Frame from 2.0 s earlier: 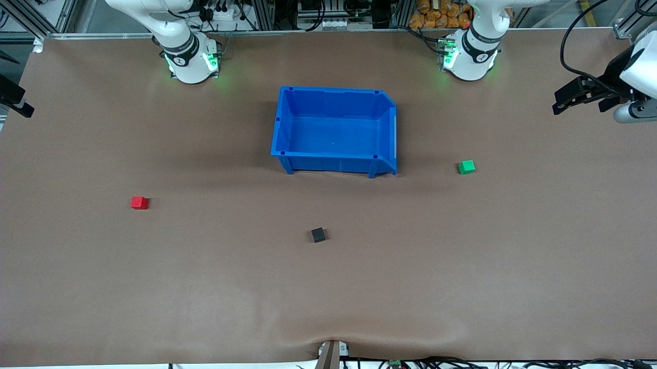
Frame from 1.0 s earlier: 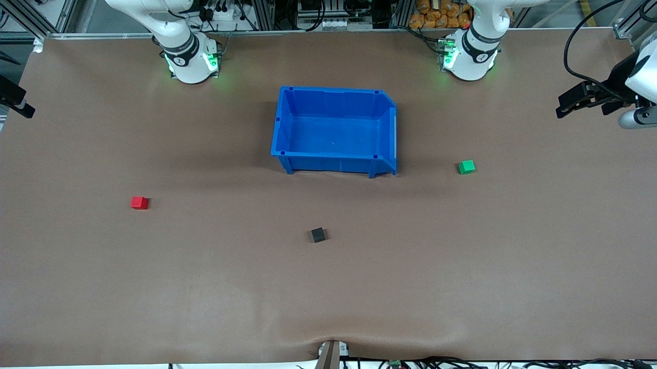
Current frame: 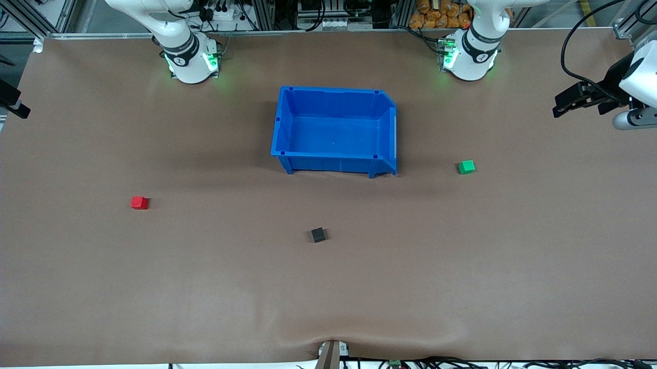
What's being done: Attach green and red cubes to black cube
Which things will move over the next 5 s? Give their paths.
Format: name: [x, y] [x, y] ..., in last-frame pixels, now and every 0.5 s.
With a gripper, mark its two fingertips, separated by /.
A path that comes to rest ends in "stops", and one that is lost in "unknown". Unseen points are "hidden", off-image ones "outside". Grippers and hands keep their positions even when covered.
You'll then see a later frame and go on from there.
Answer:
robot's left gripper: [558, 116]/[601, 112] [551, 122]/[592, 118] [533, 142]/[570, 138] [515, 160]/[548, 154] [493, 166]/[522, 160] [480, 168]/[507, 163] [469, 174]/[494, 169] [465, 173]/[489, 169] [461, 174]/[485, 170] [461, 175]/[481, 171] [464, 175]/[475, 173]

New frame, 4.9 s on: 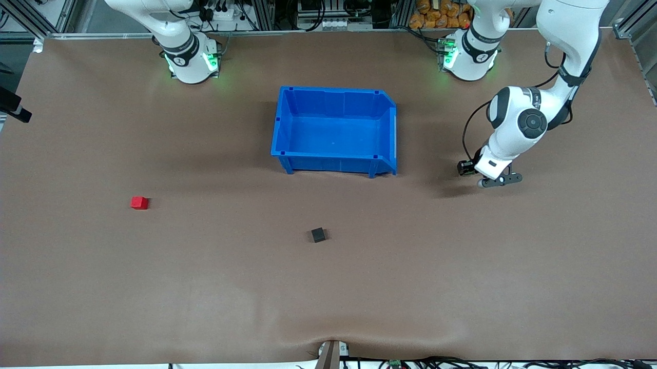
green cube: hidden hidden [469, 178] [466, 197] [427, 214] [391, 225] [363, 228] [346, 231] [334, 233] stops
red cube: [139, 203] [139, 203] [139, 203] [139, 203] [139, 203] [139, 203] [139, 203] [139, 203] [141, 203] [145, 202] [172, 204]
robot's left gripper: [463, 175]/[477, 172] [463, 175]/[473, 173] [471, 187]/[481, 182] [469, 206]/[476, 198] [432, 228]/[437, 218] [391, 233]/[393, 221] [366, 235]/[366, 224] [349, 236]/[348, 225] [340, 237]/[339, 226] stops
robot's right gripper: outside/[29, 119] outside/[29, 119] outside/[32, 121] [23, 127]/[61, 130] [34, 143]/[69, 148] [74, 177]/[104, 182] [97, 203]/[124, 208] [114, 211]/[140, 214] [130, 205]/[146, 207] [132, 206]/[142, 208] [163, 202]/[172, 209]

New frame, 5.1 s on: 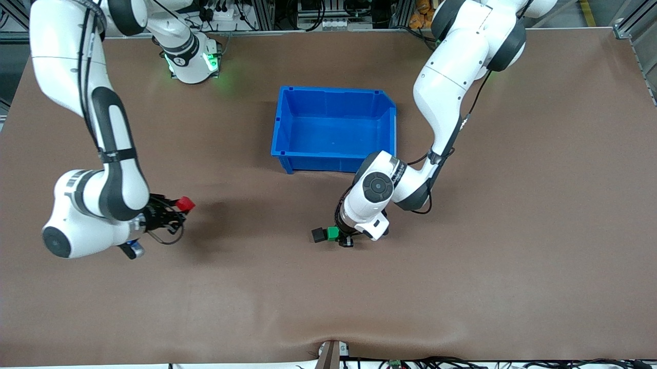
red cube: [185, 205] [239, 224] [277, 237] [299, 240] [310, 237] stops
robot's left gripper: [339, 238]/[338, 227] [338, 238]/[337, 227] [337, 238]/[336, 227] [337, 238]/[336, 228] [337, 238]/[336, 228] [335, 242]/[333, 224] [336, 245]/[332, 220] [338, 240]/[337, 214] [345, 232]/[349, 204] [388, 226]/[404, 197] [451, 208]/[478, 186]
robot's right gripper: [180, 202]/[188, 211] [235, 219]/[238, 231] [274, 232]/[274, 244] [302, 237]/[301, 248] [308, 233]/[307, 244] [309, 228]/[308, 243] [278, 230]/[277, 260] [190, 206]/[198, 238] [100, 163]/[130, 185] [9, 128]/[50, 128] [6, 118]/[45, 116]

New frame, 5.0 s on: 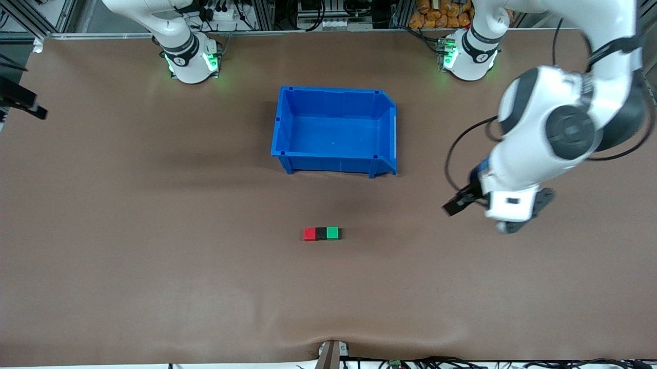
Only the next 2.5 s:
robot's left gripper: [451, 208]/[477, 186] [521, 182]/[556, 167] [556, 152]/[594, 140] [566, 132]/[606, 123] [556, 114]/[597, 108] [560, 111]/[603, 105]
robot's right gripper: [6, 118]/[46, 116] outside outside/[10, 108] outside/[19, 104] stops

